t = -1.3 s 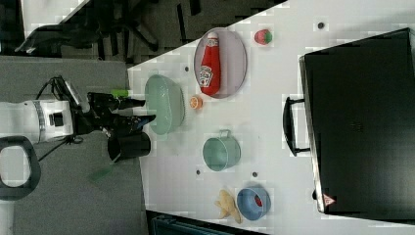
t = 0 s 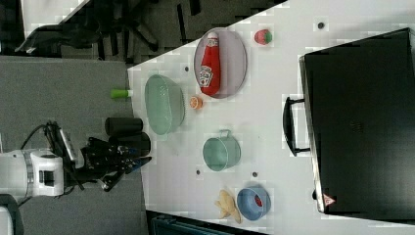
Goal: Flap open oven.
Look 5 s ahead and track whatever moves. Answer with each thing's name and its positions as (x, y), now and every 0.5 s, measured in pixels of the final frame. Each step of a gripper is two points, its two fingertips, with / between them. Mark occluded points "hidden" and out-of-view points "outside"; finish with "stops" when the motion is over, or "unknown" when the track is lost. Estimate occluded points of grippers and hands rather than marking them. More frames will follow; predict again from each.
oven door with black handle: (311, 126) (311, 126) (311, 126) (311, 126) (311, 126) (310, 126) (310, 126) (306, 126) (300, 125) stops
black robot gripper: (152, 158)/(140, 153) (177, 151)/(171, 147) (214, 145)/(209, 141) (257, 139)/(252, 137) (289, 141)/(284, 140) (301, 140)/(297, 138) (304, 136)/(301, 135) (299, 132)/(297, 130) (283, 128)/(281, 126) (277, 127)/(275, 125) (279, 128)/(277, 126)

